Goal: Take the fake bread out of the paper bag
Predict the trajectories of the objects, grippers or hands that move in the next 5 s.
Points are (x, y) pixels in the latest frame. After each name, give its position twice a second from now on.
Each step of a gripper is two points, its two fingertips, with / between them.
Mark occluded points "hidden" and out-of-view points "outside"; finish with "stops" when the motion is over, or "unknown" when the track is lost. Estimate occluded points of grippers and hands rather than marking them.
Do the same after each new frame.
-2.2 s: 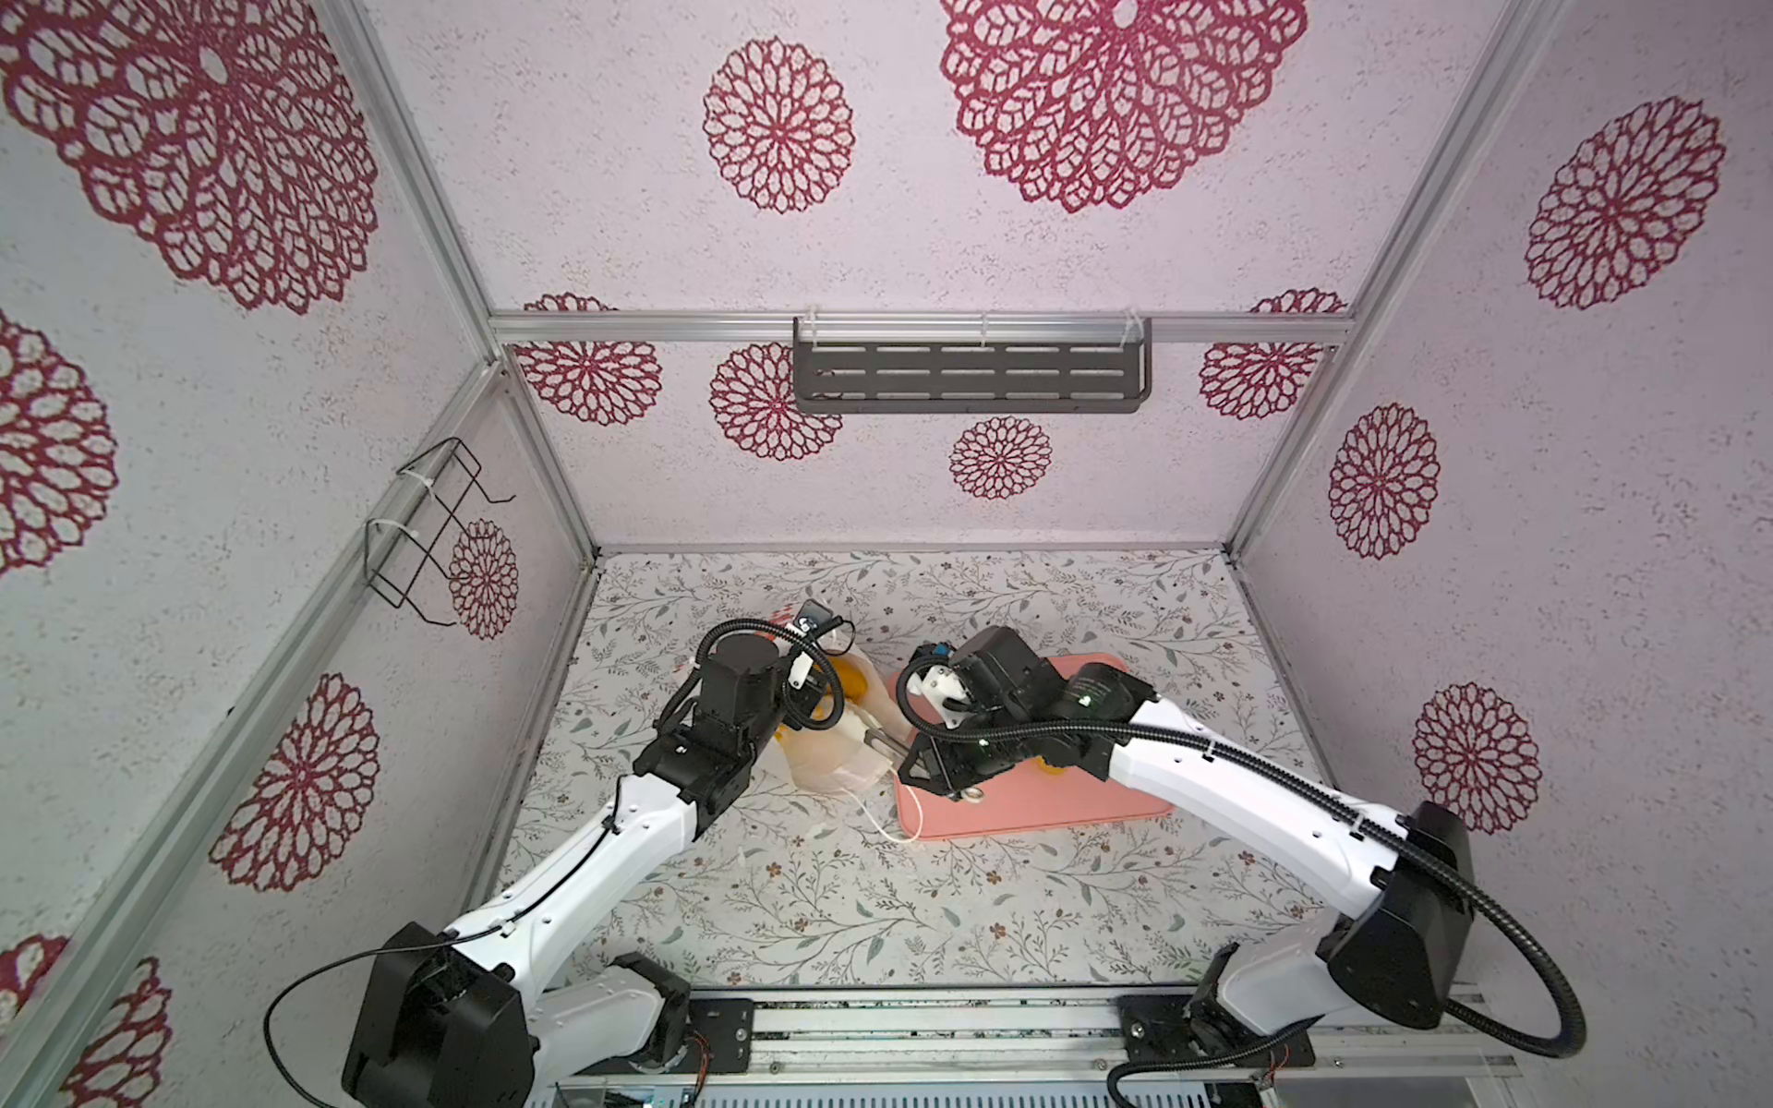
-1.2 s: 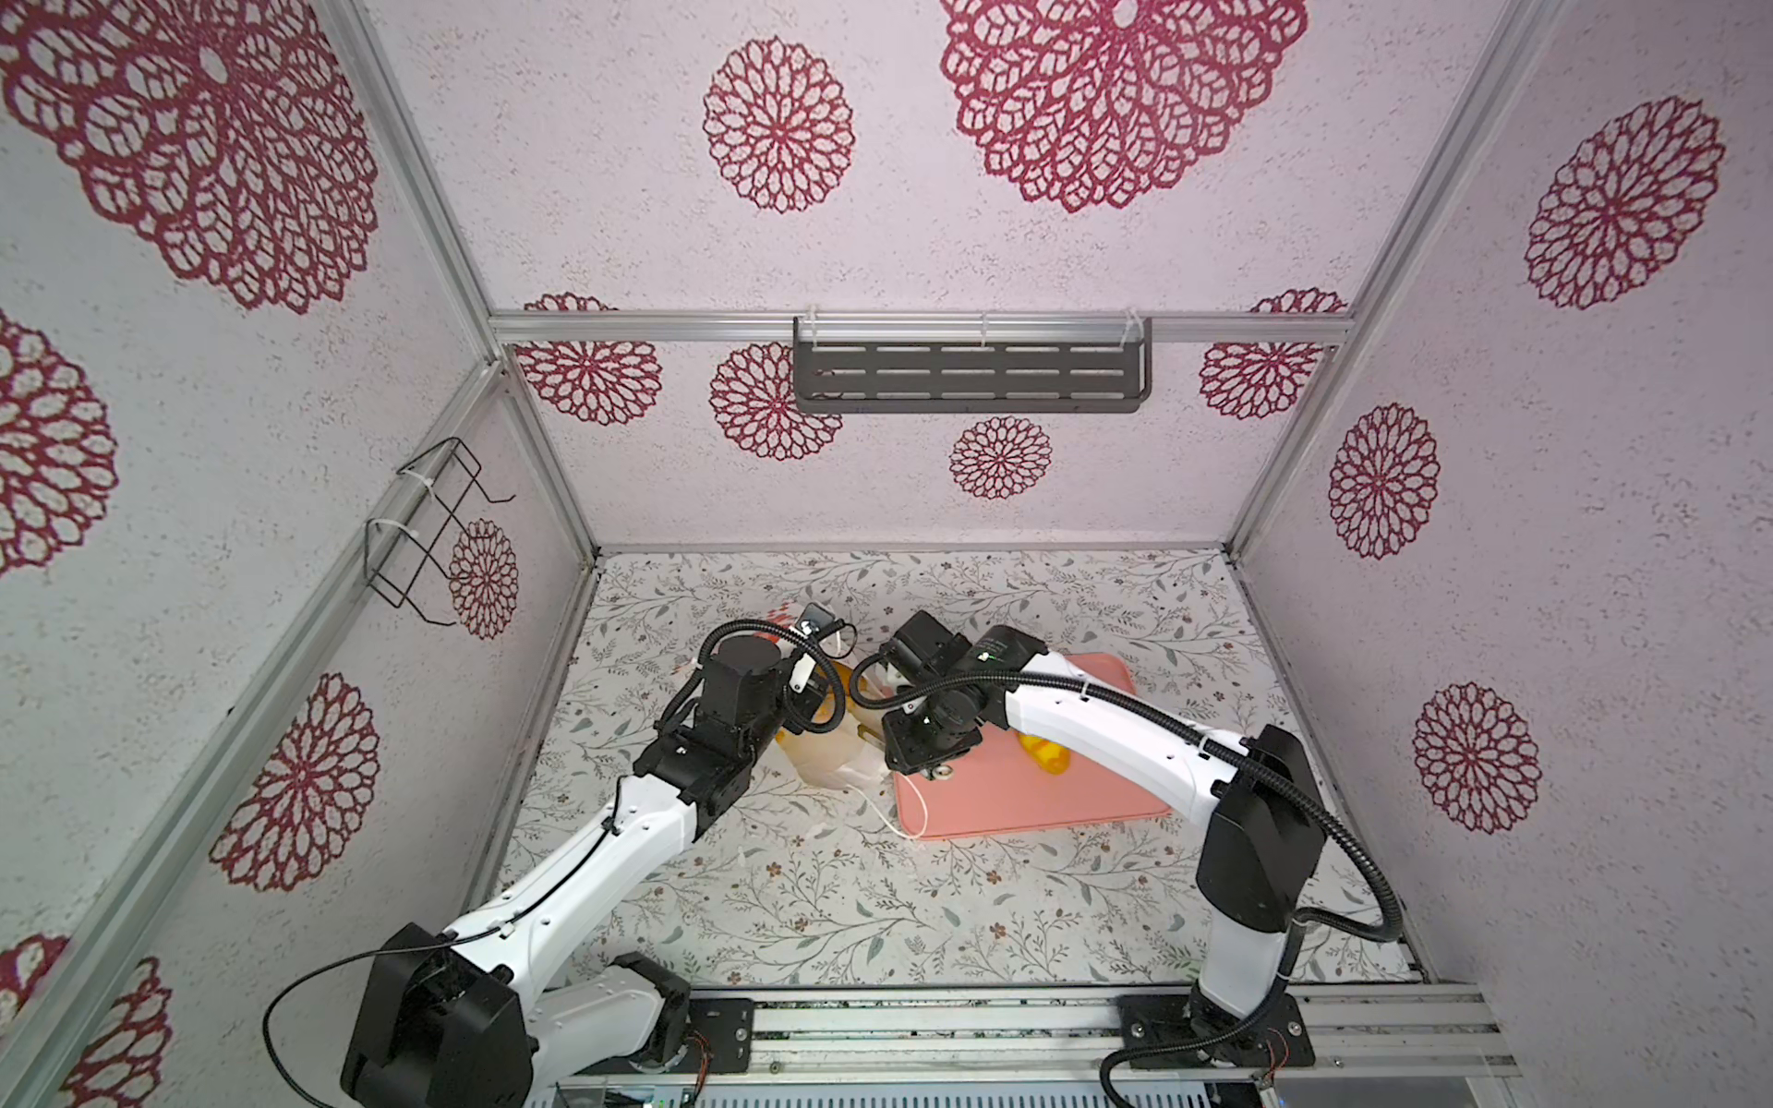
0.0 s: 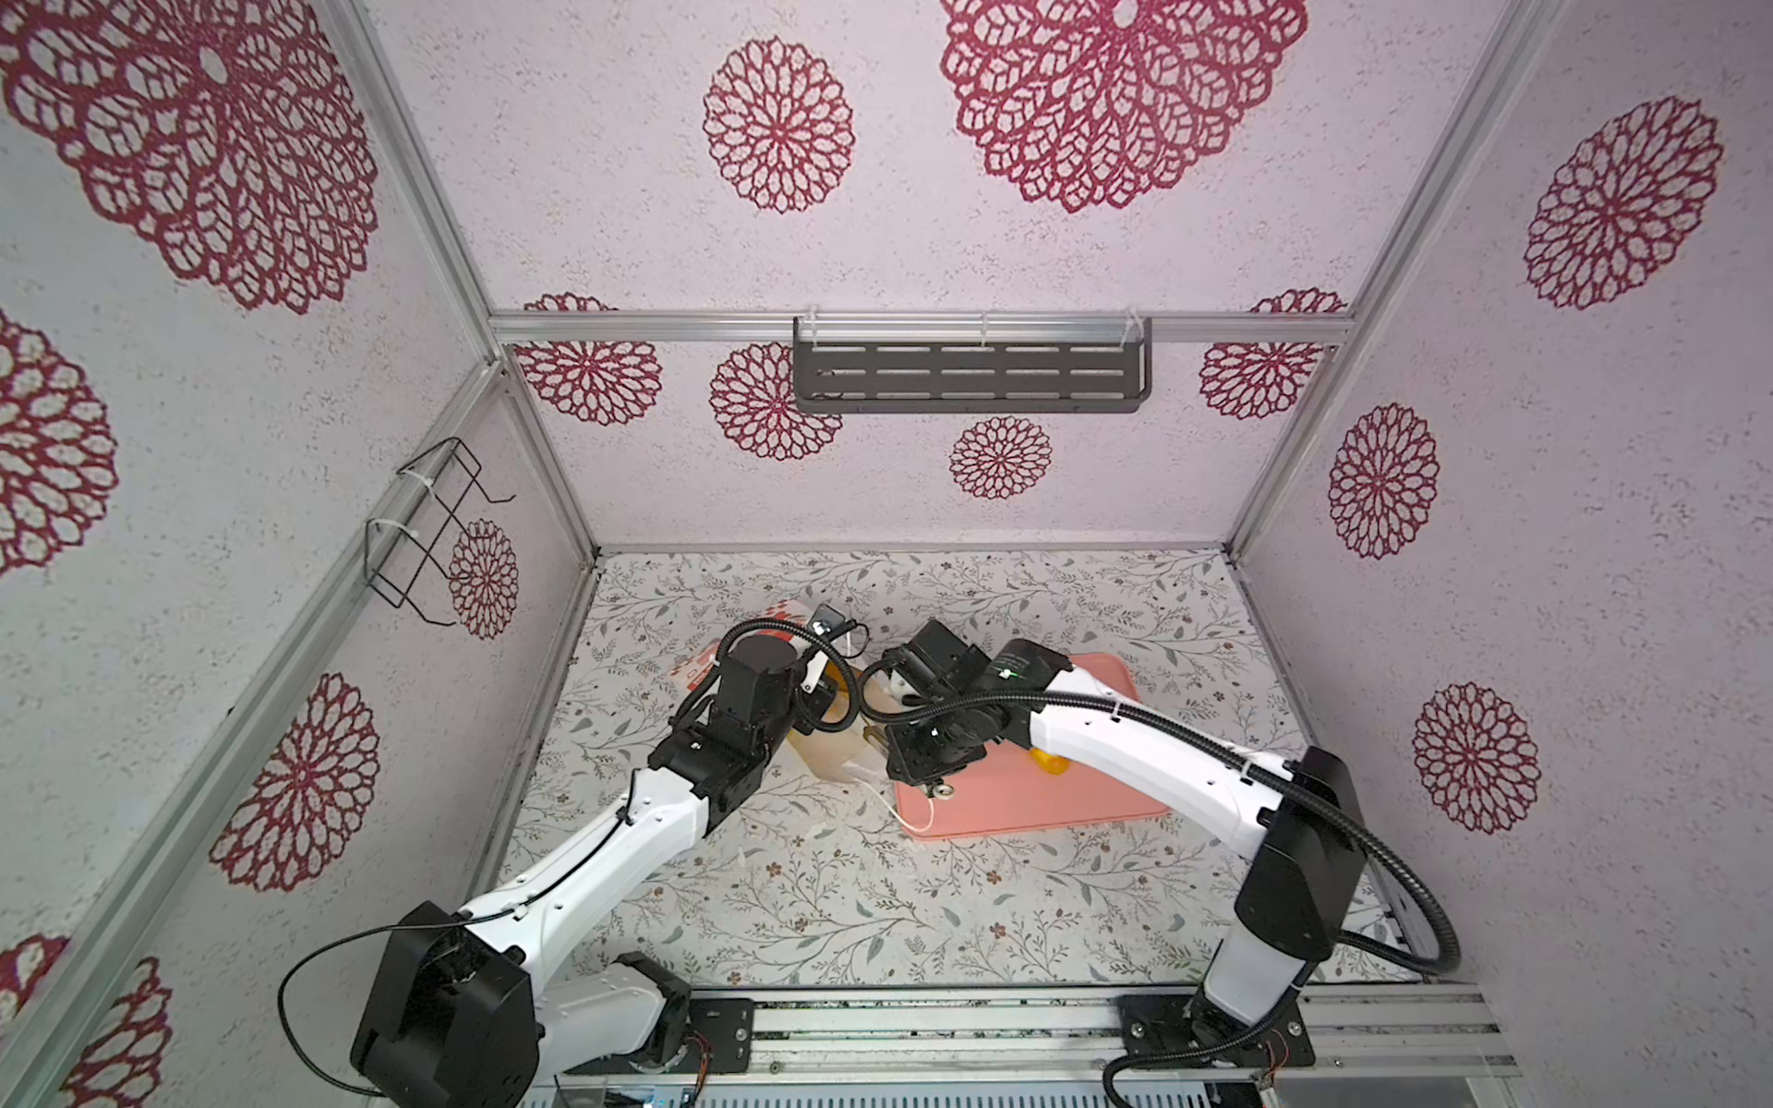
paper bag: (795, 698) (795, 698) (795, 698) (800, 711) (797, 718) (793, 725) (790, 726) (778, 723) (772, 721) stops
robot's left gripper: (811, 652)/(813, 653) (811, 650)/(812, 651) (816, 651)/(818, 652) (807, 671)/(809, 672) (807, 689)/(809, 690) (806, 691)/(808, 692) (803, 696)/(805, 697) (798, 696)/(800, 697) (798, 693)/(799, 694) (795, 689)/(797, 690) (777, 677)/(780, 678)
robot's right gripper: (891, 773)/(907, 768) (905, 793)/(920, 787) (900, 771)/(916, 764) (909, 830)/(922, 823) (885, 882)/(899, 876) (841, 860)/(860, 853) (835, 846)/(860, 839) (824, 841)/(850, 834) (830, 834)/(846, 831) (862, 834)/(878, 830) (916, 845)/(932, 841)

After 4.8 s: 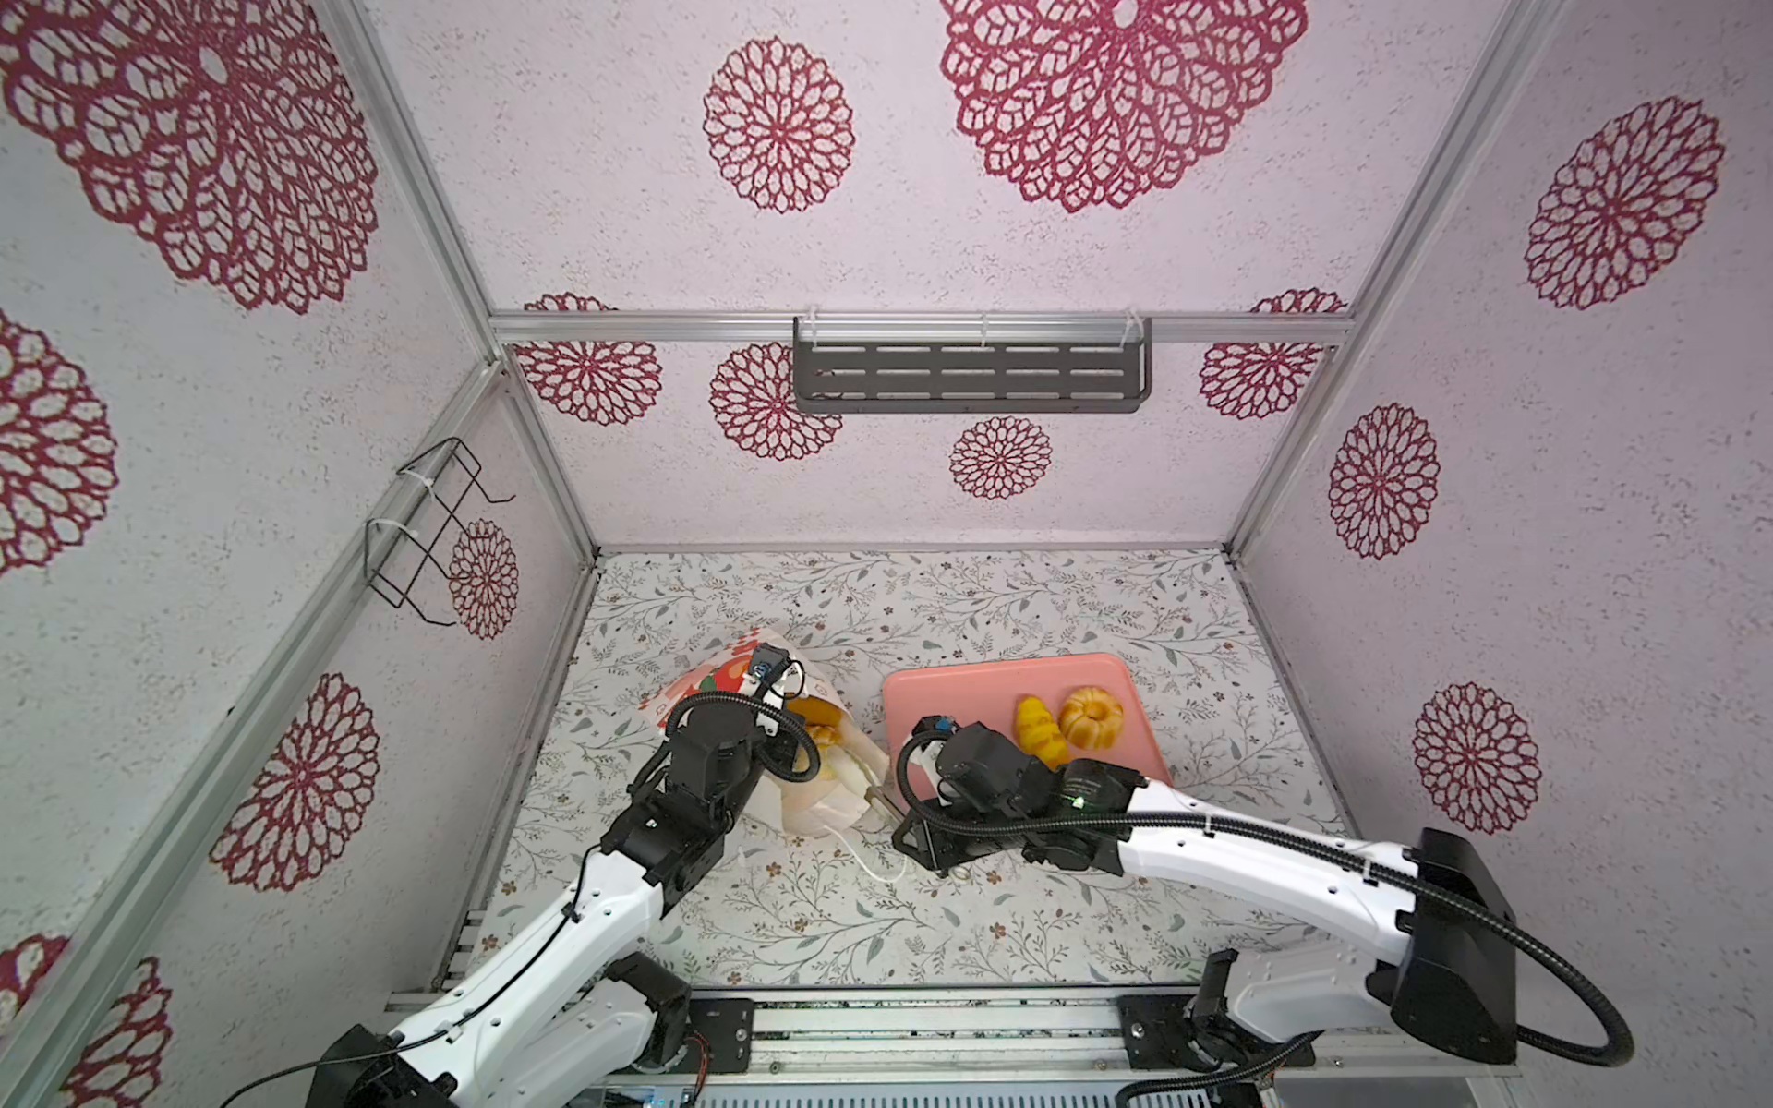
small round bun: (823, 731) (862, 740) (958, 704) (981, 709) (977, 713) (975, 715) (975, 715) hidden hidden hidden hidden
robot's left gripper: (783, 685)/(785, 685) (760, 661)/(762, 661) (754, 661)/(757, 661) (760, 672)/(762, 672) (765, 674)/(767, 675) (770, 680)/(772, 680) (773, 687)/(775, 687) (778, 685)/(780, 685) stops
robot's right gripper: (896, 841)/(912, 837) (948, 847)/(964, 842) (1018, 814)/(1036, 812) (1023, 794)/(1041, 794) (1021, 804)/(1049, 803) (1018, 814)/(1046, 812) (939, 857)/(960, 845) (885, 821)/(907, 809) (874, 775)/(898, 762) (873, 775)/(897, 764) (864, 798)/(884, 793)

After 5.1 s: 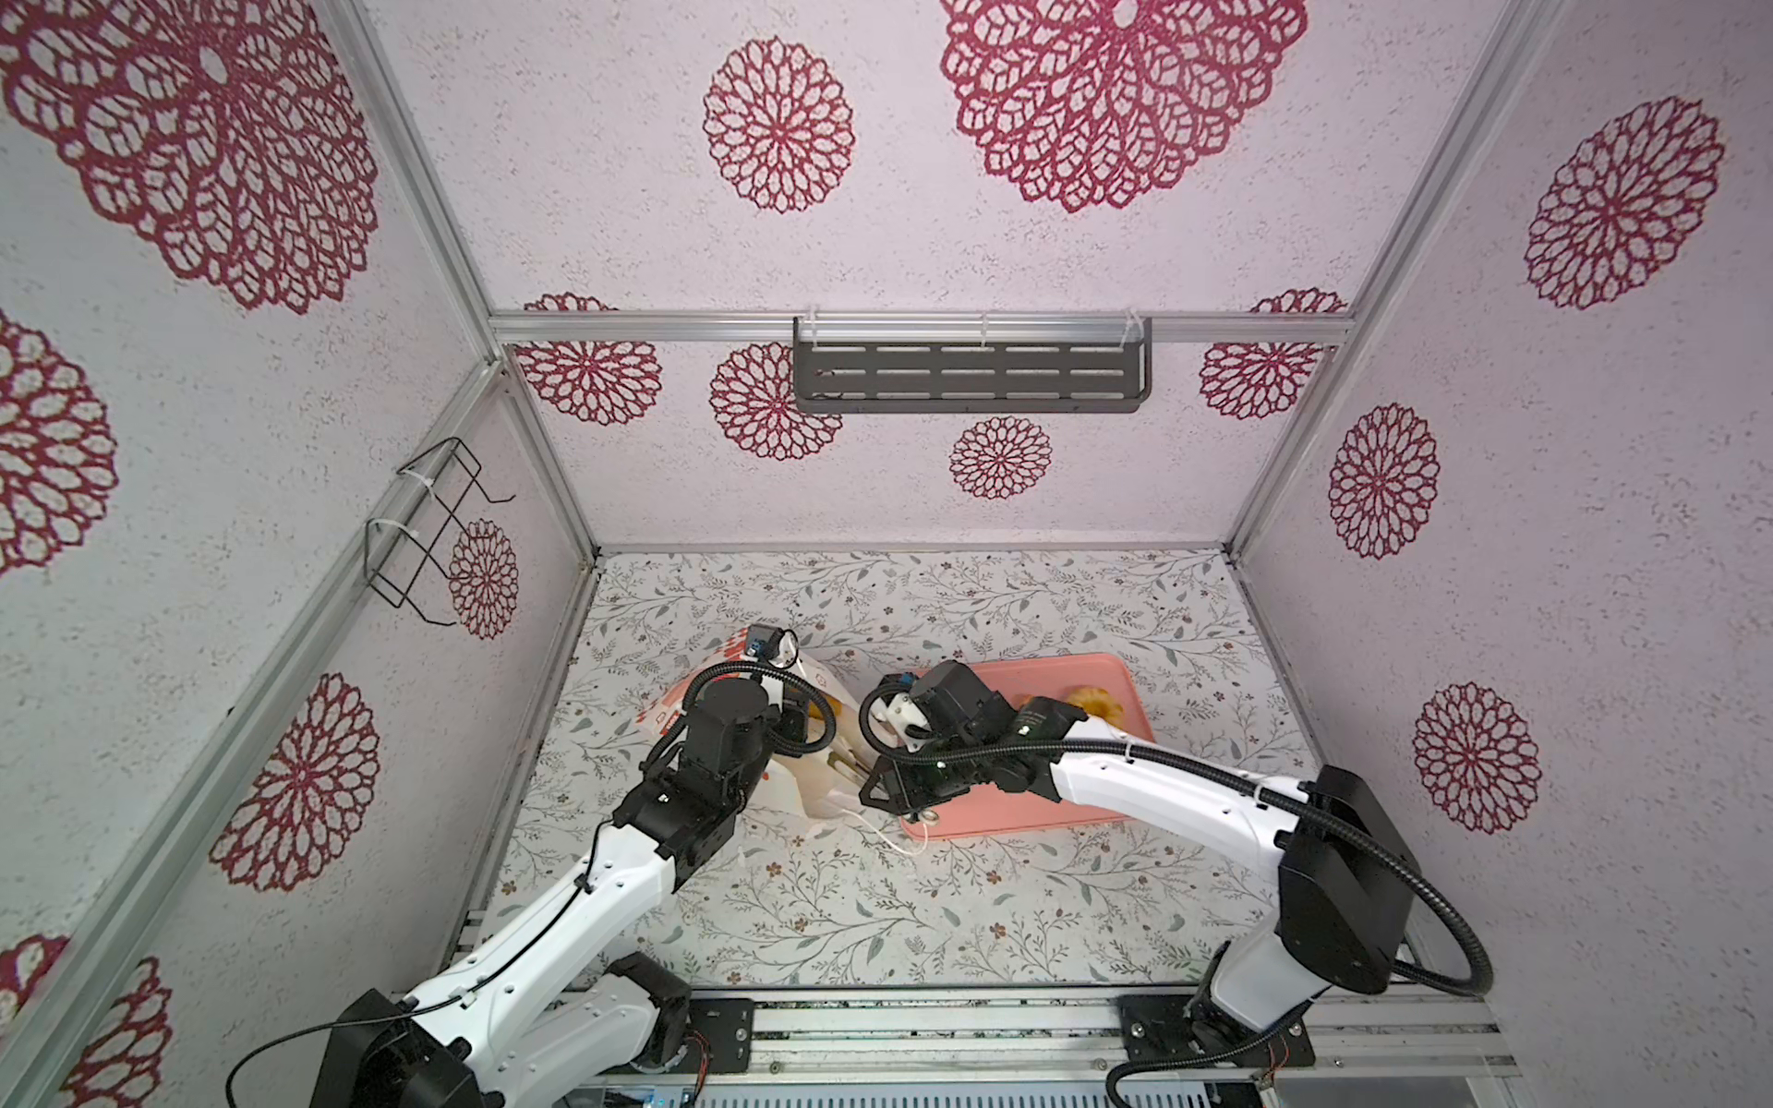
robot's right gripper: (862, 799)/(881, 793) (874, 786)/(894, 780) (897, 794)/(921, 788) (888, 799)/(912, 793) (868, 782)/(893, 774) (873, 781)/(892, 774) (891, 763)/(906, 758) (903, 786)/(917, 779) (898, 782)/(910, 769) (917, 813)/(926, 791) (919, 787)/(933, 760)

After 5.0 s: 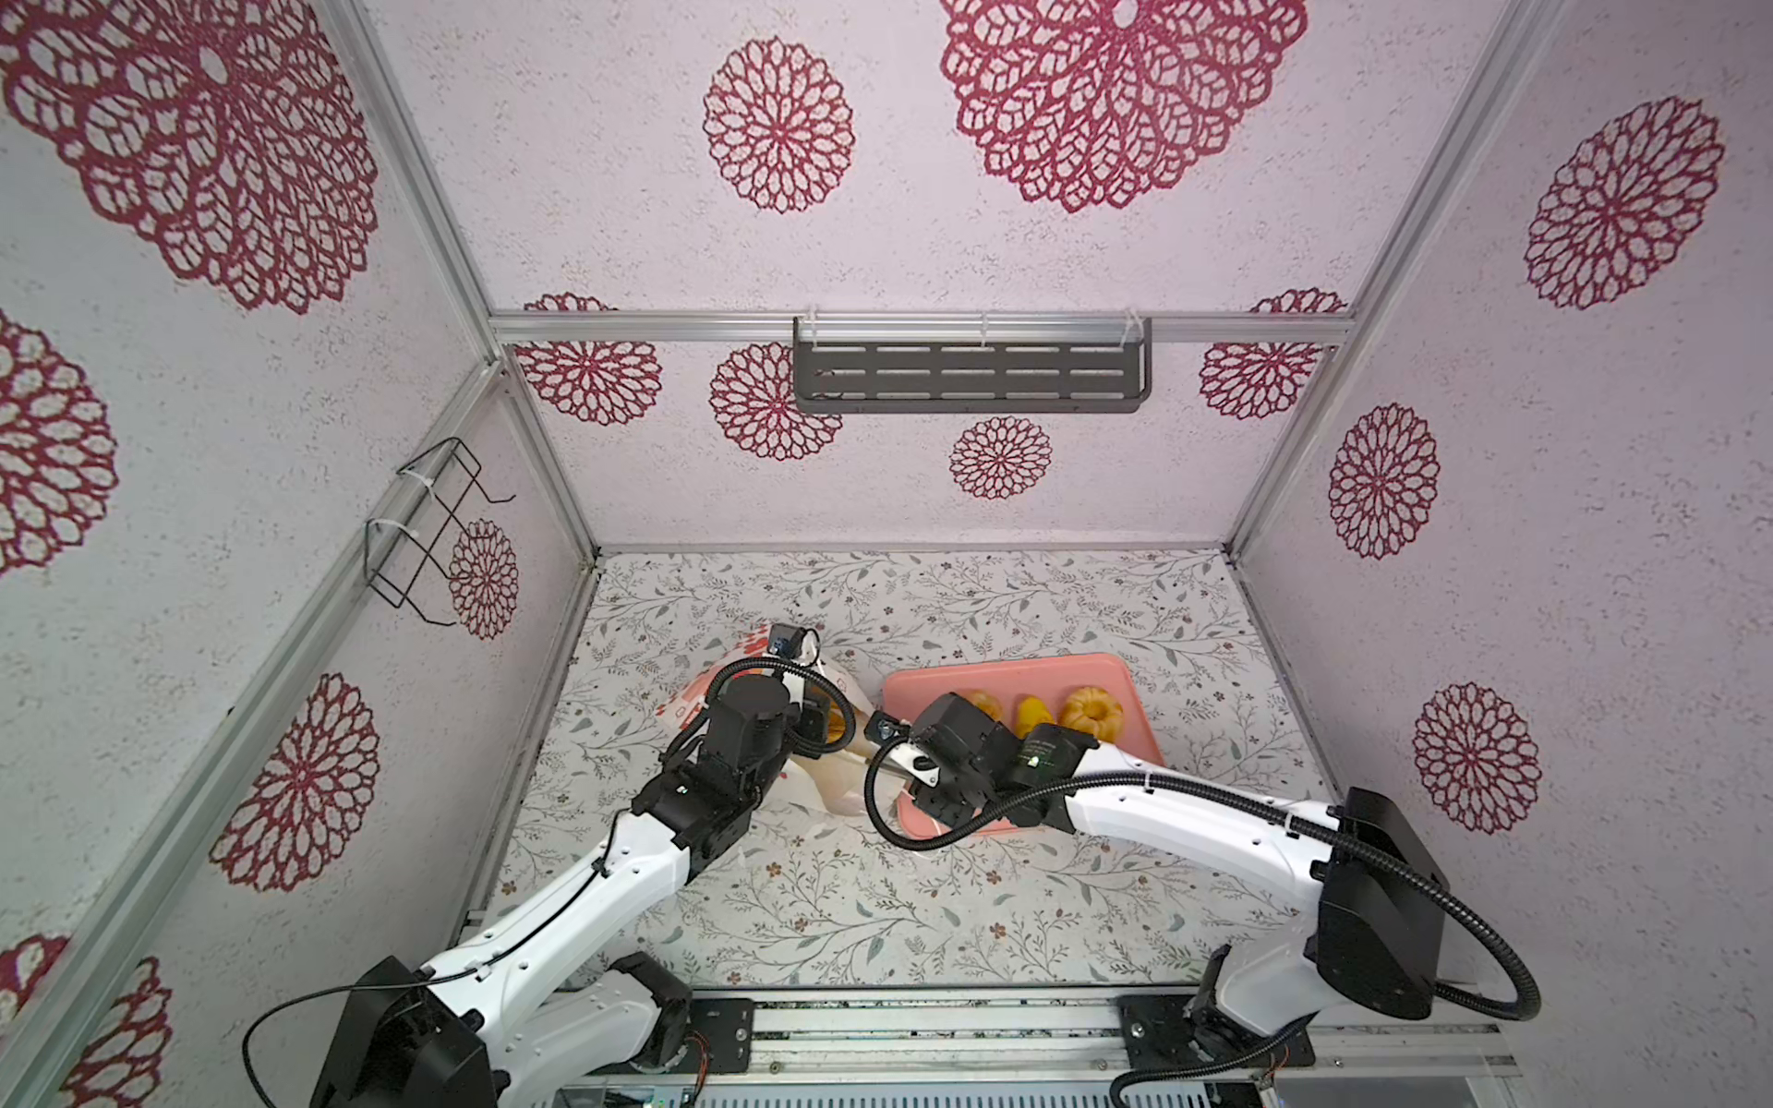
paper bag: (781, 723) (781, 723) (781, 723) (776, 726) (778, 737) (775, 742) (756, 727) (741, 722) (738, 743) (743, 759) (746, 759)
twisted bread stick: hidden hidden hidden hidden hidden (842, 750) (868, 755) (900, 729) (937, 695) (921, 729) (930, 742)
long orange baguette: (798, 717) (798, 717) (798, 717) (795, 720) (791, 724) (788, 726) (772, 722) (756, 724) (741, 740) stops
robot's left gripper: (811, 678)/(813, 679) (811, 679)/(813, 679) (810, 679)/(812, 680) (801, 674)/(803, 674) (805, 670)/(807, 670) (801, 676)/(803, 677) (771, 661)/(774, 661) (746, 658)/(748, 658) (709, 676)/(710, 675) (700, 689)/(702, 688) (702, 689)/(704, 689)
robot's right gripper: (919, 787)/(932, 760) (909, 789)/(921, 761) (907, 786)/(918, 759) (894, 790)/(901, 771) (930, 822)/(942, 803) (957, 833)/(972, 821) (994, 877)/(1008, 869) (1019, 876)/(1032, 871) (1018, 839)/(1032, 840) (997, 857)/(1008, 860) (994, 866)/(1005, 871)

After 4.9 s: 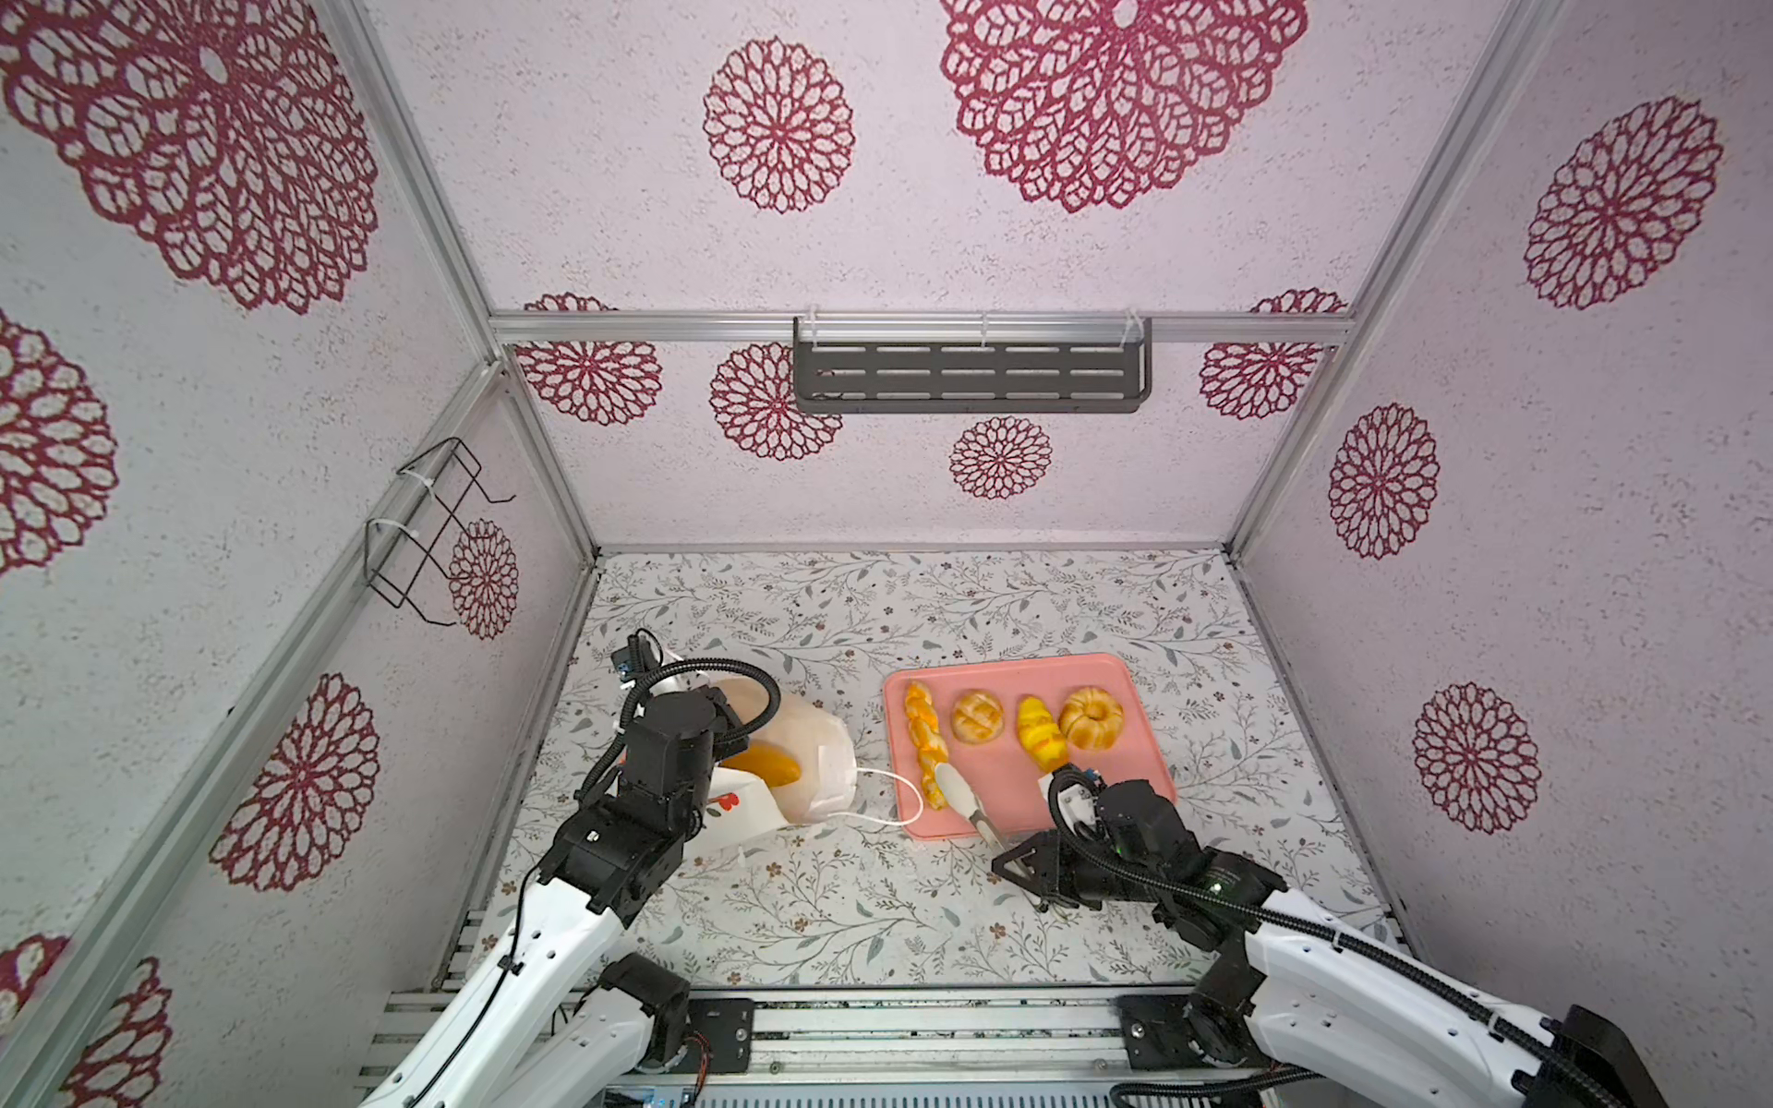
paper bag: (745, 759) (747, 757) (748, 756) (748, 756) (748, 756) (748, 756) (751, 765) (757, 749) (769, 737) stops
long orange baguette: (740, 751) (741, 751) (743, 751) (743, 751) (743, 751) (743, 751) (745, 753) (756, 747) (769, 743) stops
robot's left gripper: (702, 689)/(704, 689) (704, 690)/(706, 689) (707, 688)/(709, 687) (707, 688)/(710, 687) (708, 689)/(710, 688) (711, 689)/(713, 688) (731, 692)/(733, 691) (760, 688)/(762, 688) (781, 684)/(783, 684) (800, 689)/(802, 690) (802, 691)/(804, 692)
robot's right gripper: (994, 867)/(1005, 871) (1006, 873)/(1024, 881) (1012, 866)/(1037, 873) (1017, 841)/(1033, 841) (1010, 820)/(1025, 819) (994, 814)/(1009, 813) (998, 802)/(1012, 802) (963, 864)/(976, 856) (945, 875)/(958, 866) (923, 832)/(947, 817) (901, 818)/(927, 802)

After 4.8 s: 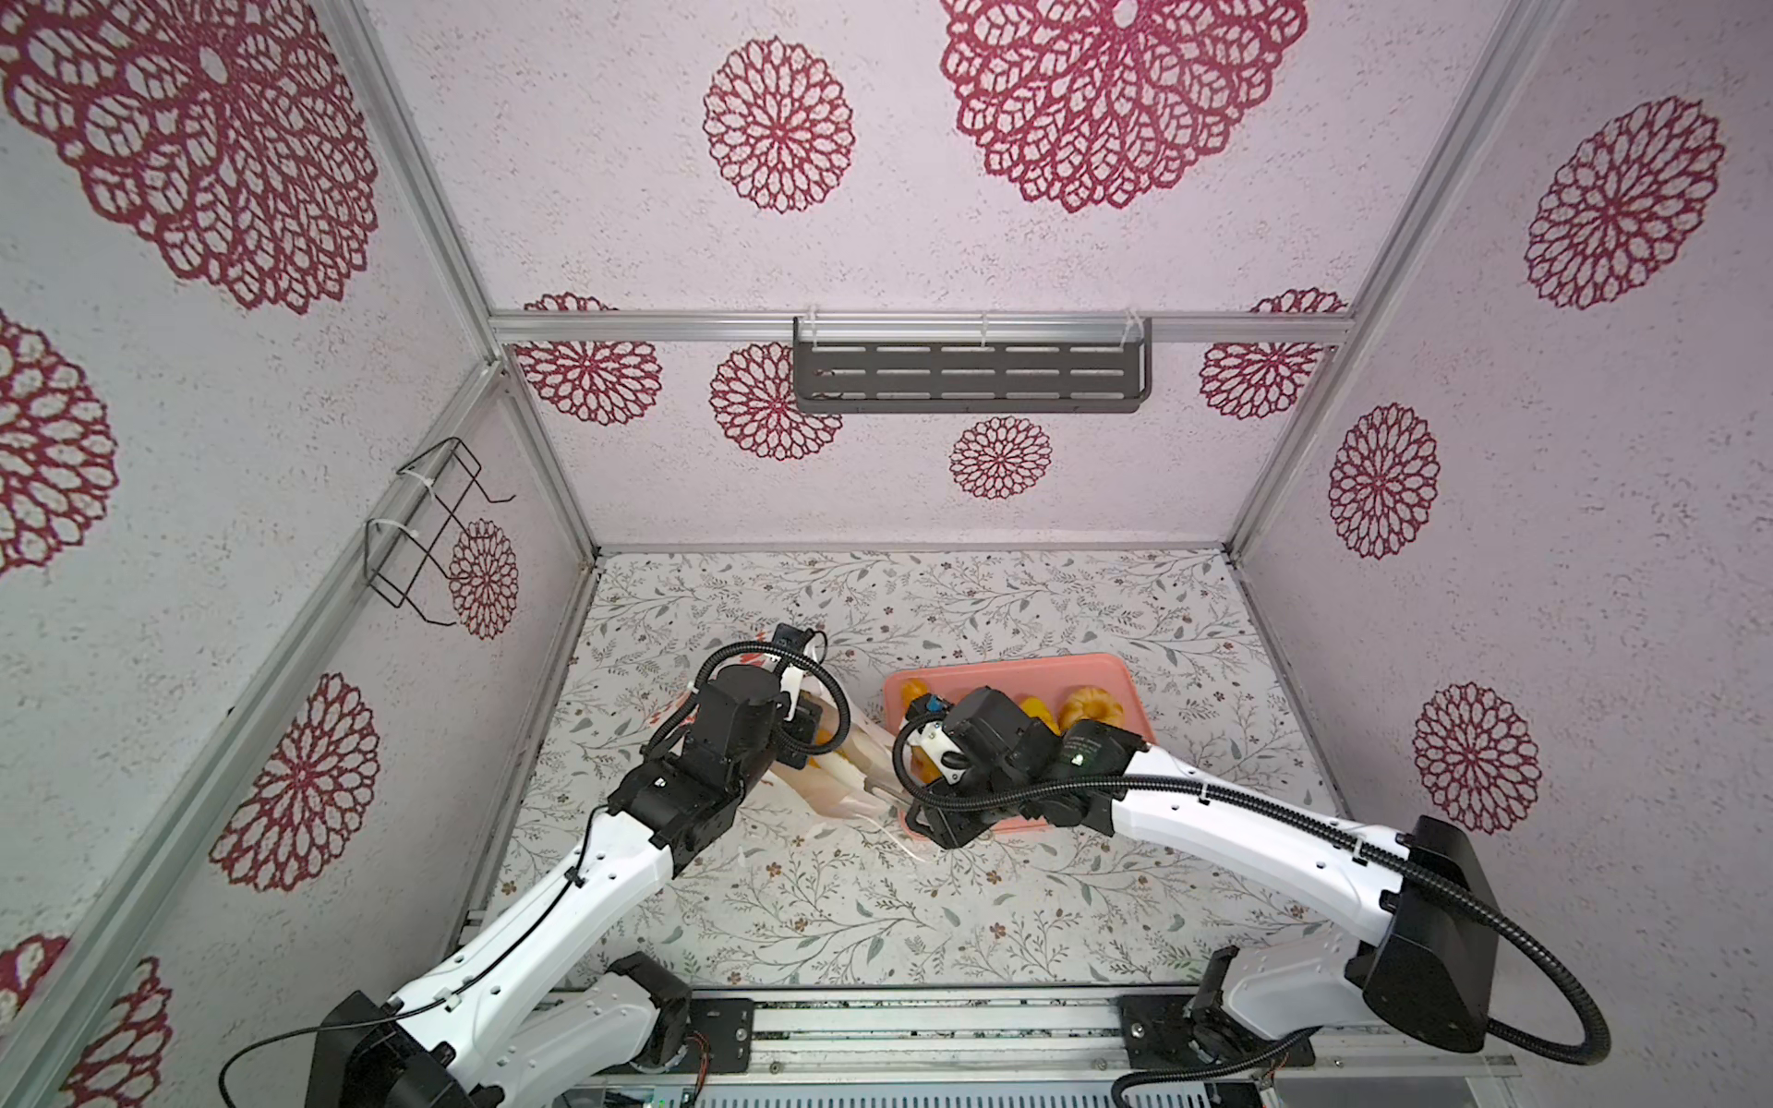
paper bag: (776, 737) (776, 737) (773, 734) (767, 737) (742, 733) (721, 730) (715, 735) stops
long orange baguette: (779, 740) (779, 742) (779, 748) (801, 756) (860, 765) (918, 744) (1035, 680) (1104, 687) (1130, 713) stops
yellow croissant: (1039, 731) (1039, 731) hidden hidden (1039, 731) (1039, 731) (1039, 731) (1039, 731) (1037, 733) (1019, 738) (1003, 742)
ridged ring-shaped bread: (1091, 717) (1091, 717) (1091, 717) (1091, 717) (1091, 717) (1091, 717) (1091, 717) (1090, 717) (1083, 716) (1062, 719) (1047, 723)
robot's left gripper: (802, 690)/(804, 691) (804, 694)/(805, 695) (805, 696)/(807, 697) (793, 691)/(795, 691) (762, 690)/(764, 690) (745, 688)/(747, 687) (732, 688)/(734, 688) (734, 698)/(736, 698) stops
robot's right gripper: (910, 822)/(935, 806) (893, 811)/(920, 797) (884, 813)/(898, 807) (922, 828)/(937, 821) (986, 878)/(1001, 872) (1034, 870)/(1049, 867) (1112, 826)/(1131, 828) (1172, 793)/(1195, 797) (1154, 815)/(1176, 817) (1137, 823)/(1158, 827) (1153, 818)/(1174, 821)

